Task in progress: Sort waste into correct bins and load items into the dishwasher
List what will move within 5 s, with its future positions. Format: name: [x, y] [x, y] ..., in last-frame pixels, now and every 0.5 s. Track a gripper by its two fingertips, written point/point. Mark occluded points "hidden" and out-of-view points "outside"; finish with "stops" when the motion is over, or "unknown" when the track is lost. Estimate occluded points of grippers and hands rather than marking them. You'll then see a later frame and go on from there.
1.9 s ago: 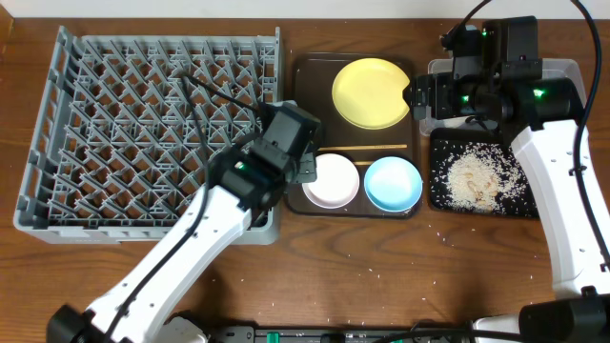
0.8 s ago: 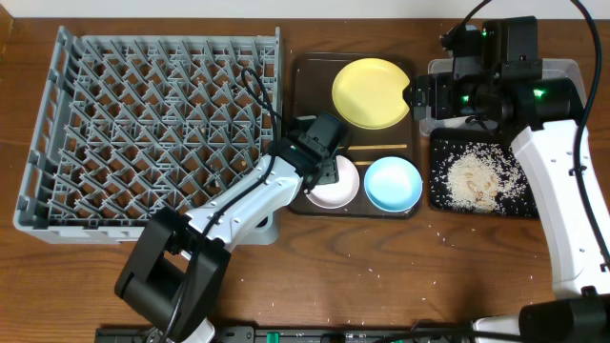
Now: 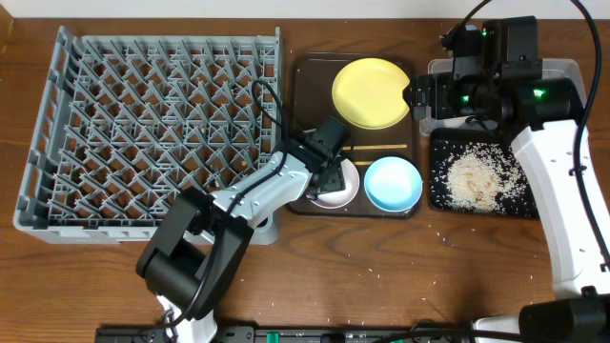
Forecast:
pale pink bowl: [332, 181] [338, 174] [334, 155] [289, 133] [227, 122] [213, 122] [218, 126] [224, 128] [225, 129] [223, 124] [221, 121]
left gripper: [319, 183]/[307, 175] [320, 176]/[314, 171] [314, 159]/[309, 154] [272, 136]/[268, 132] [214, 124]/[210, 119] [194, 126]/[192, 120] [199, 125]/[197, 119] [204, 127]/[203, 121] [205, 129]/[204, 123] [205, 129]/[203, 117] [213, 121]/[204, 109]

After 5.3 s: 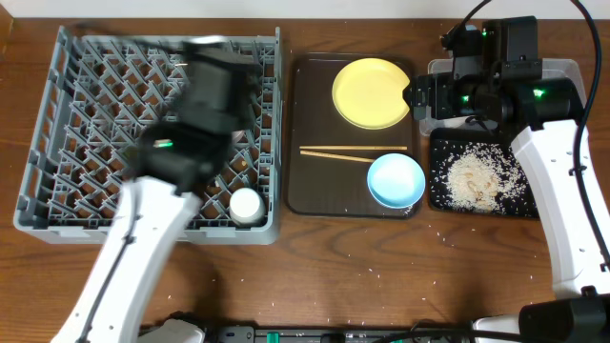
pale pink bowl: [220, 118] [220, 118] [220, 118] [221, 118] [224, 115] [227, 113] [241, 114] [234, 111] [229, 124] [230, 134] [239, 150]
left gripper: [217, 116]/[205, 104] [217, 124]/[200, 111] [213, 124]/[194, 116] [209, 122]/[194, 116] [212, 120]/[201, 115] [215, 117]/[208, 113] [230, 111]/[226, 106] [215, 111]/[213, 104] [209, 124]/[207, 118] [210, 139]/[208, 132] [224, 149]/[223, 141]

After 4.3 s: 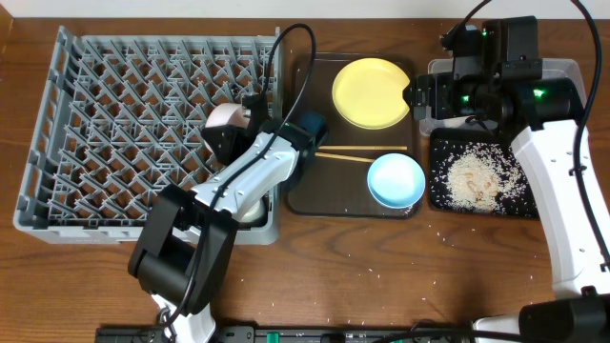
pale pink bowl: [227, 129] [236, 144] [243, 157] stops
light blue bowl: [396, 180] [396, 180] [396, 180] [396, 180] [396, 180] [396, 180] [396, 180] [396, 180] [386, 173] [345, 141] [283, 100]
left gripper: [205, 135]/[203, 130] [219, 145]/[218, 138] [236, 156]/[234, 142] [309, 166]/[297, 151] [369, 174]/[351, 161] [379, 178]/[362, 167] [381, 182]/[367, 174] [378, 180]/[371, 175] [369, 176]/[363, 170] [330, 144]/[325, 139] [268, 101]/[264, 95]
right gripper: [406, 92]/[406, 99] [406, 92]/[406, 99] [406, 92]/[406, 99] [406, 92]/[406, 99] [406, 92]/[406, 99] [449, 76]/[448, 83] [524, 54]/[520, 62] [550, 63]/[547, 71] [545, 70]/[542, 77] stops

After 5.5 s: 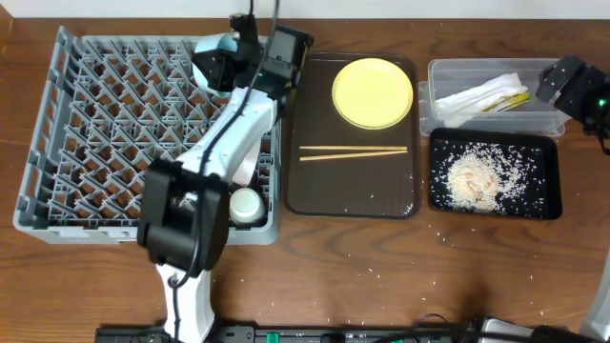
light blue bowl: [215, 63] [221, 74] [228, 82] [238, 85] [244, 92] [247, 96] stops
yellow plate: [372, 93] [372, 93] [372, 93] [372, 93] [372, 93] [372, 93] [372, 93] [372, 93] [372, 93] [376, 96] [366, 110]
left gripper: [194, 62]/[193, 55] [202, 71]/[201, 65] [215, 77]/[214, 71] [228, 79]/[227, 72] [242, 85]/[242, 75] [287, 101]/[282, 86] [355, 116]/[335, 100] [357, 114]/[338, 99] [352, 113]/[335, 100] [347, 111]/[339, 104] [338, 120]/[330, 113]

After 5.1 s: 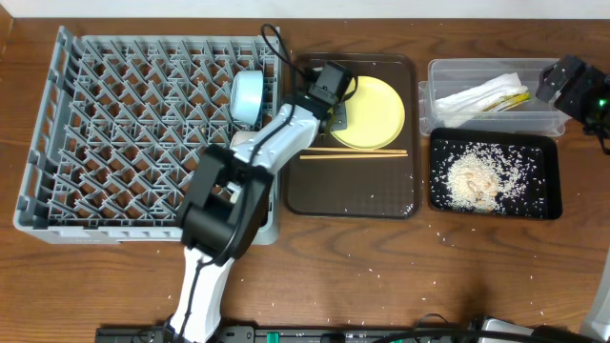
yellow plate: [364, 112] [364, 113] [363, 114] [363, 114] [363, 114] [363, 114] [374, 107] [382, 101] [379, 103] [375, 104] [324, 72]
wooden chopstick: [354, 150] [354, 151] [354, 153] [354, 153] [354, 153] [354, 153] [354, 153] [353, 154] [353, 159] [352, 164] [352, 166]
wooden chopstick: [354, 156] [354, 158] [354, 159] [354, 159] [354, 159] [354, 159] [354, 159] [353, 160] [353, 165] [352, 170] [352, 171]
left gripper: [336, 122]/[328, 114] [339, 123]/[325, 113] [341, 124]/[323, 112] [354, 127]/[335, 116] [335, 120]/[319, 110] [339, 118]/[323, 111] [347, 113]/[336, 107] [351, 110]/[346, 105] [344, 110]/[340, 105] [337, 111]/[334, 106] [281, 84]/[278, 78]

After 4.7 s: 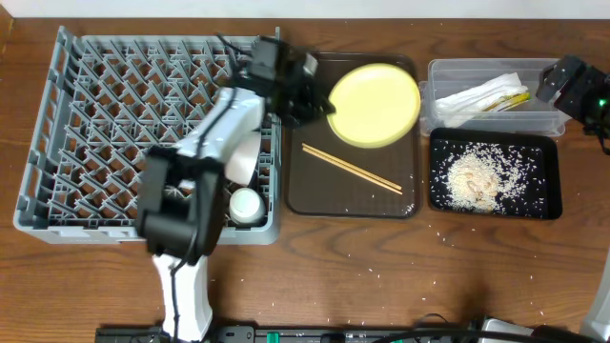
yellow plate: [374, 105] [292, 50] [215, 68] [168, 87] [172, 102] [179, 112] [175, 111] [169, 107] [163, 104] [178, 109] [193, 114]
small white cup: [247, 206] [247, 206] [247, 206] [247, 206] [247, 206] [247, 206] [247, 206] [247, 206] [247, 206] [242, 210] [237, 214]
left gripper: [335, 111]/[332, 106] [246, 66]/[243, 60] [179, 78]/[174, 73] [141, 93]/[133, 89] [164, 105]/[158, 94] [201, 113]/[196, 90] [211, 117]/[206, 91] [214, 120]/[209, 94] [218, 123]/[211, 97] [222, 131]/[215, 107] [225, 138]/[218, 116]

